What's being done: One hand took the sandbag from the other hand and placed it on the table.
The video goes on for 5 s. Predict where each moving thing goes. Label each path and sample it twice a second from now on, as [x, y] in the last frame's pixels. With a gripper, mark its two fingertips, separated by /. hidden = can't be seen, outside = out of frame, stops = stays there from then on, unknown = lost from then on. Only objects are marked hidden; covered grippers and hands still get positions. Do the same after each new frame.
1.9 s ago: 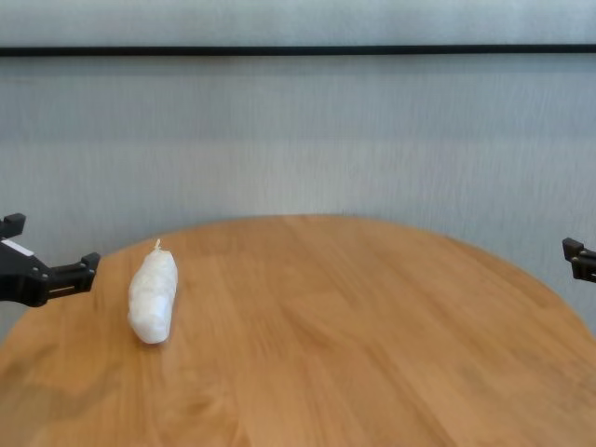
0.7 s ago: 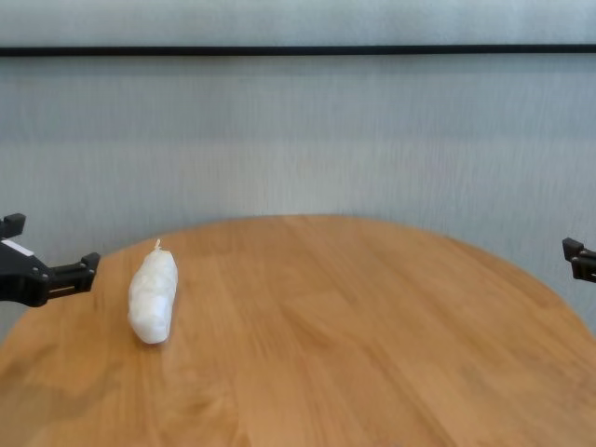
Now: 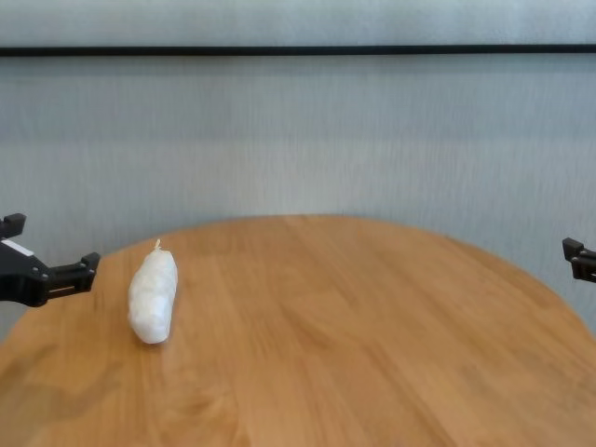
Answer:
robot's left gripper: [20, 204]/[90, 241] [20, 204]/[90, 241] [26, 208]/[96, 243] [55, 221]/[125, 249] [75, 233]/[146, 250] [85, 238]/[158, 248] [98, 247]/[169, 257] [111, 261]/[181, 271] [120, 276]/[187, 287] [122, 279]/[188, 290] [120, 279]/[186, 292]

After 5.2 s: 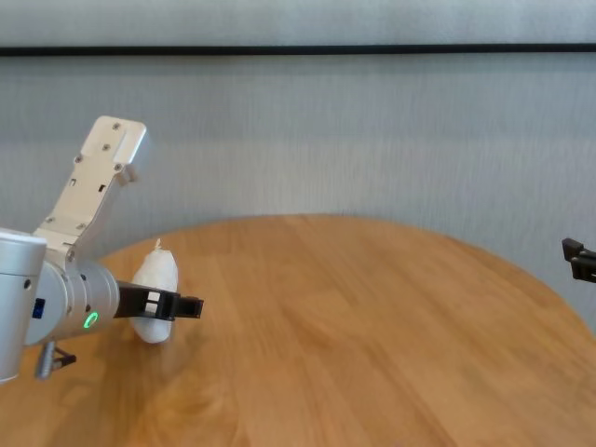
robot's left gripper: [119, 279]/[184, 293] [113, 279]/[178, 296] [110, 279]/[174, 298] [113, 280]/[173, 297] [122, 282]/[166, 294] [127, 283]/[161, 292] [130, 284]/[159, 292] stops

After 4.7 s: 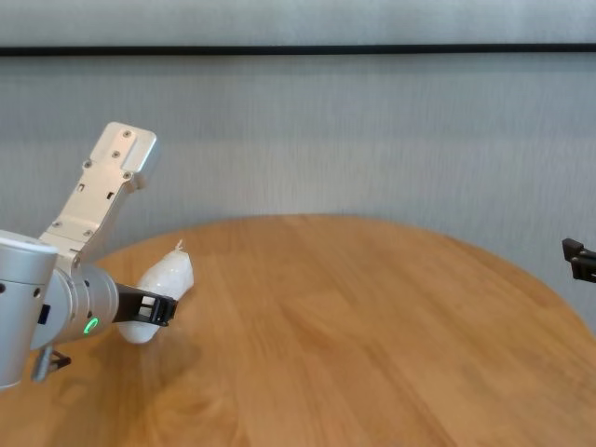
white sandbag: [156, 296] [161, 292] [182, 270] [193, 245] [210, 220] [235, 198] [258, 177] [276, 159] [286, 146] [296, 133] [314, 123]
robot's left gripper: [131, 284]/[158, 291] [136, 276]/[163, 284] [155, 254]/[180, 265] [171, 228]/[196, 242] [184, 206]/[208, 221] [210, 186]/[234, 202] [231, 163]/[255, 179] [253, 150]/[277, 167] [264, 137]/[287, 156] [267, 118]/[291, 137] [284, 107]/[308, 127]

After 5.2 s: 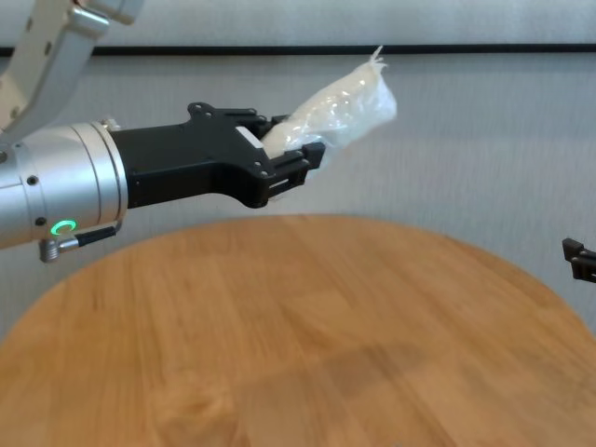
white sandbag: [324, 120] [343, 113] [361, 106] [371, 104] stops
robot's left gripper: [294, 104]/[318, 125] [313, 97]/[338, 120] [327, 87]/[352, 112] [336, 85]/[360, 111] stops
robot's right gripper: [544, 245]/outside [544, 245]/outside [544, 245]/outside [544, 245]/outside [544, 245]/outside [544, 245]/outside [544, 245]/outside [544, 245]/outside [544, 244]/outside [540, 221]/outside [532, 184]/outside

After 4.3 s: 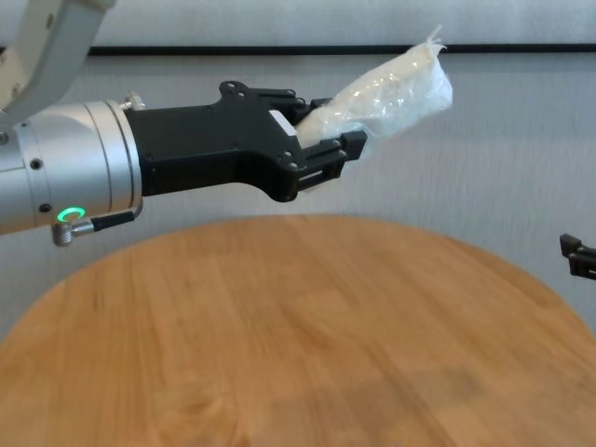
robot's right gripper: [542, 233]/outside [536, 199]/outside [525, 164]/[594, 143] [504, 134]/[564, 127] [478, 104]/[525, 117] [466, 72]/[495, 105] [454, 63]/[472, 106] [418, 73]/[435, 116] [387, 69]/[403, 114] [370, 64]/[386, 110] [357, 71]/[375, 117]

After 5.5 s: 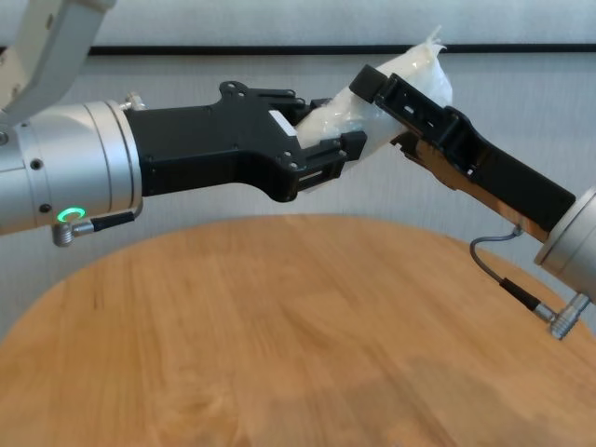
white sandbag: [370, 105] [368, 110] [368, 110] [368, 110] [368, 110] [368, 110] [369, 113] [368, 118] [367, 124] stops
robot's left gripper: [335, 88]/[359, 113] [335, 88]/[359, 113] [335, 88]/[359, 113] [335, 87]/[359, 113] [335, 87]/[359, 113] [334, 86]/[360, 114] [328, 79]/[369, 121] [320, 72]/[375, 130] [317, 84]/[371, 149] [297, 97]/[347, 165] [261, 99]/[305, 170]

